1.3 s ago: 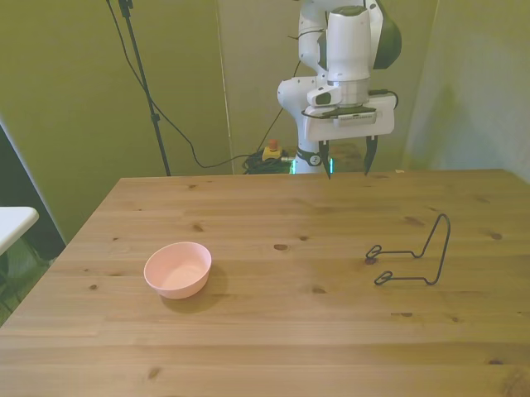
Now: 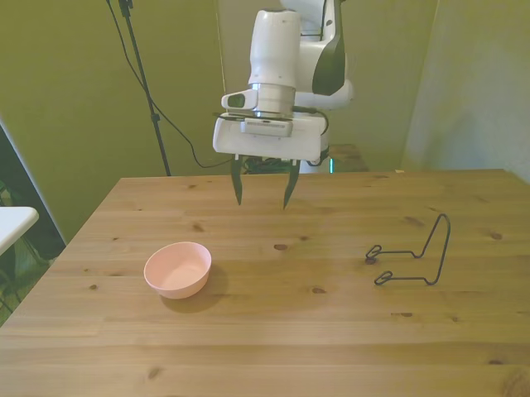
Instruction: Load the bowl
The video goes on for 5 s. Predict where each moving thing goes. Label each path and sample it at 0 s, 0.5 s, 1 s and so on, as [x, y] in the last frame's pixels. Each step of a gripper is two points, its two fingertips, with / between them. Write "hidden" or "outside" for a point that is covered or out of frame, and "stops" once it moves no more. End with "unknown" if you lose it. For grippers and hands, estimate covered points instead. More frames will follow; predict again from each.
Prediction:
pink bowl: [178, 270] [178, 270] [178, 270] [178, 270] [178, 270] [178, 270] [191, 270] [253, 254] [326, 233] [387, 218] [399, 228]
robot gripper: [240, 205]/[284, 209] [203, 245]/[247, 257] [186, 263]/[229, 277] [187, 271]/[225, 285] [193, 274]/[218, 284] [198, 277]/[210, 284] [212, 271]/[219, 280] [274, 247]/[282, 256] [347, 220]/[356, 226] [407, 200]/[417, 204] [412, 207]/[424, 210]

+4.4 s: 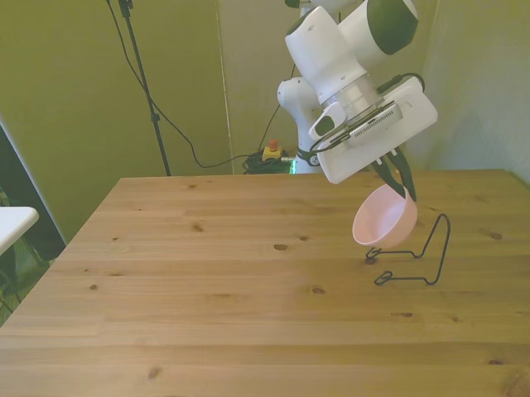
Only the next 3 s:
pink bowl: [385, 216] [396, 226] [407, 237] [414, 240] [420, 244] stops
robot gripper: [406, 198]/[416, 203] [411, 206]/[423, 208] [417, 213]/[430, 214] [423, 218]/[436, 218] [430, 222]/[443, 222] [435, 226]/[448, 221] [438, 230]/[452, 217]

